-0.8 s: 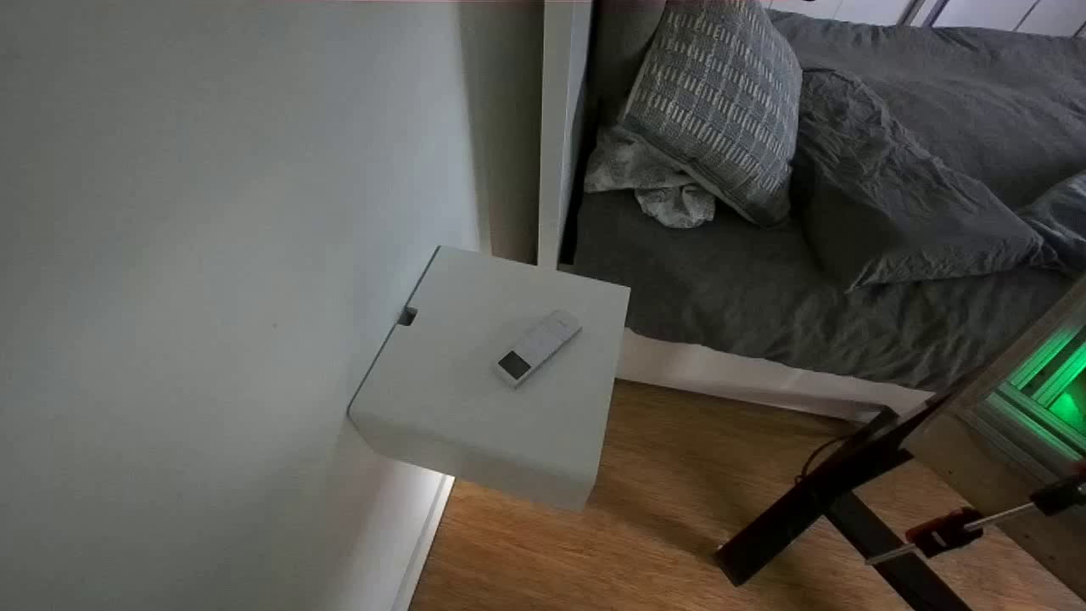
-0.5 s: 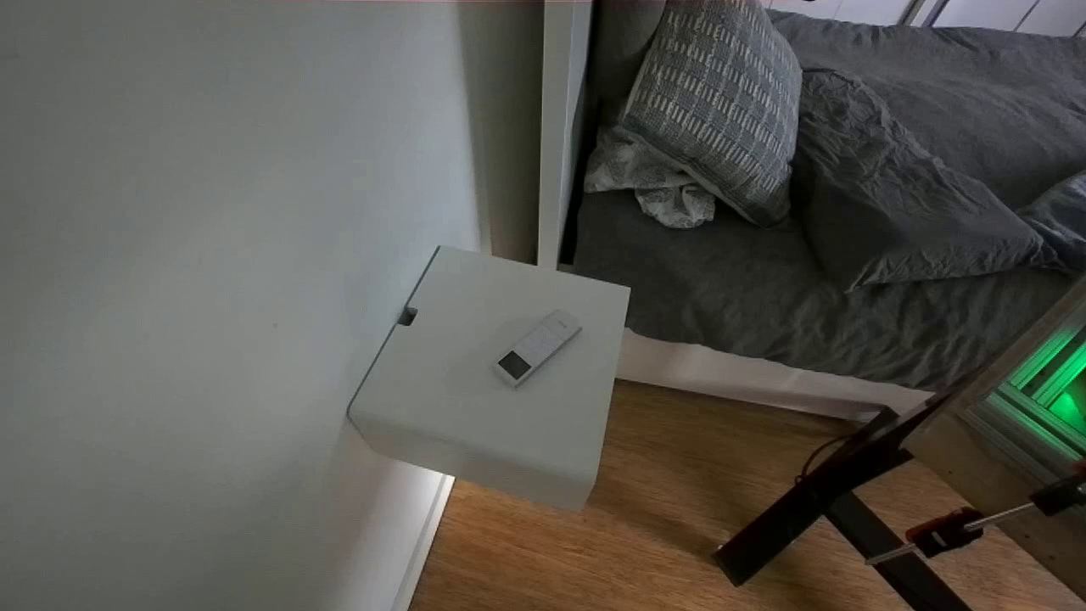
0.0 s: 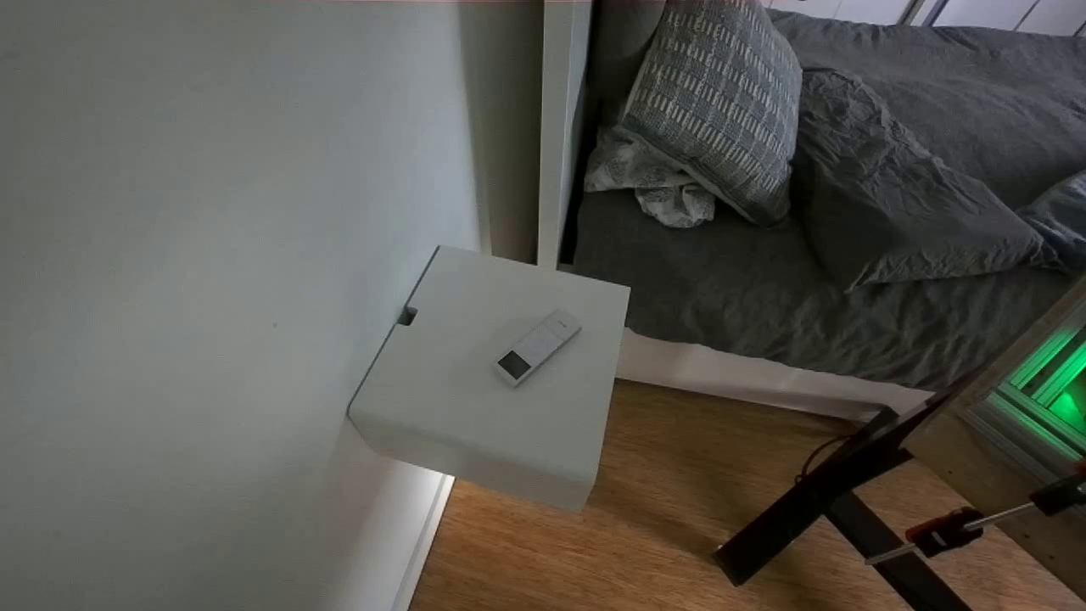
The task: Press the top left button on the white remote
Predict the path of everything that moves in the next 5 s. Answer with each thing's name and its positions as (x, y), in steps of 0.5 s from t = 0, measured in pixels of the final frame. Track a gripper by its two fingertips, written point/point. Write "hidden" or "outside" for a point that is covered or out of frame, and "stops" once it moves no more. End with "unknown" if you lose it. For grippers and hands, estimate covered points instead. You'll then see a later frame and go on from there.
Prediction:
gripper: outside (722, 62)/(672, 78) (657, 187)/(607, 210) (649, 186)/(599, 209) (622, 235)/(587, 258) (584, 308)/(573, 318) (563, 330)/(562, 331) (553, 344)/(553, 344) (550, 352)/(550, 352) stops

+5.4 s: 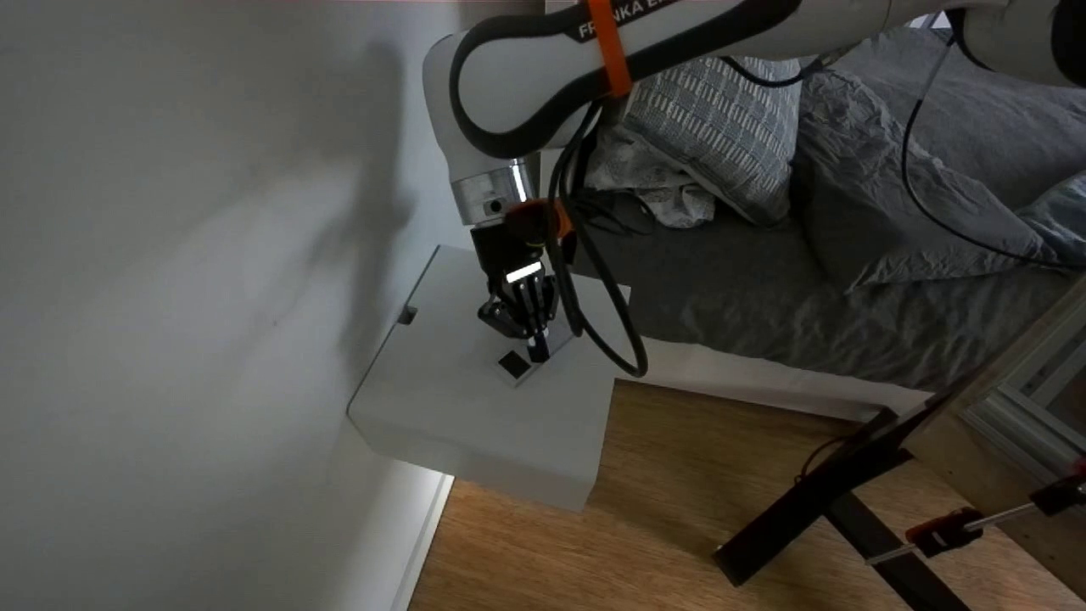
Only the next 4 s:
gripper: (543, 360)/(542, 360) (544, 358)/(543, 359) (535, 358)/(535, 358) (535, 358)/(535, 359) (545, 359)/(544, 359) (544, 339)/(543, 339) (551, 296)/(542, 304) (575, 254)/(547, 286) unknown

